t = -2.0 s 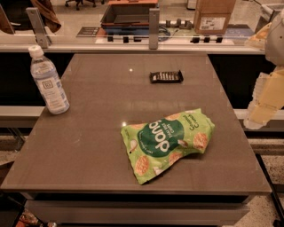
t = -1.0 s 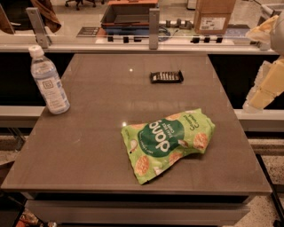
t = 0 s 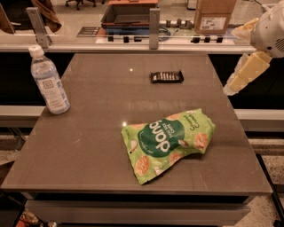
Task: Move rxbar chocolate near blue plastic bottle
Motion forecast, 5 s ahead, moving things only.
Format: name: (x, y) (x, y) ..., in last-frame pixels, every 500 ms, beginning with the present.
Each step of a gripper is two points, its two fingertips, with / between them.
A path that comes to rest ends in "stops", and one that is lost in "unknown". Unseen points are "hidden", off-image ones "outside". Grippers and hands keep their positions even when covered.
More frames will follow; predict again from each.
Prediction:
robot gripper: (227, 92)/(233, 33) (213, 90)/(221, 39) (206, 88)/(214, 42) (200, 88)/(208, 43) (192, 89)/(200, 46) (187, 88)/(194, 47) (182, 86)/(189, 47) (177, 86)/(185, 48) (174, 87)/(183, 51) (173, 88)/(180, 56) (172, 88)/(176, 60)

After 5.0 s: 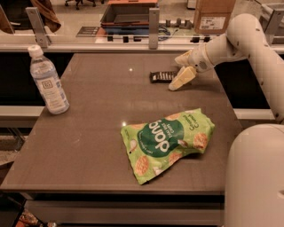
robot gripper: (172, 88)/(176, 60) (170, 87)/(171, 68) (170, 86)/(170, 72) stops

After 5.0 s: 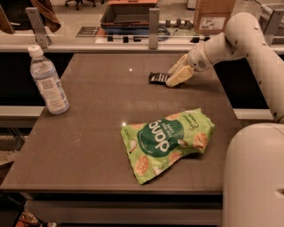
black rxbar chocolate bar: (165, 79) (165, 79) (165, 79) (165, 79) (165, 79) (165, 77) (165, 73) (164, 62) (156, 61) (149, 60) (137, 67)
robot gripper: (169, 84)/(169, 73) (169, 84)/(169, 73) (169, 84)/(169, 73) (169, 84)/(169, 72) (169, 84)/(169, 72) (169, 82)/(169, 70) (169, 78)/(170, 66) (168, 67)/(170, 53) (161, 66)/(161, 51) (154, 65)/(153, 50) (143, 72)/(140, 56)

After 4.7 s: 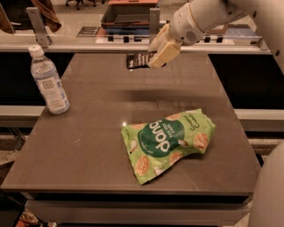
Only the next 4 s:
black rxbar chocolate bar: (146, 60) (132, 71) (122, 80) (113, 86) (103, 93) (95, 98) (94, 99) (95, 100) (97, 102)
robot gripper: (152, 65)/(150, 49) (138, 76)/(135, 60) (128, 84)/(125, 69) (119, 91)/(116, 75) (109, 97)/(107, 82) (100, 102)/(99, 88) (99, 103)/(98, 89) (99, 102)/(97, 89) (98, 99)/(97, 87)

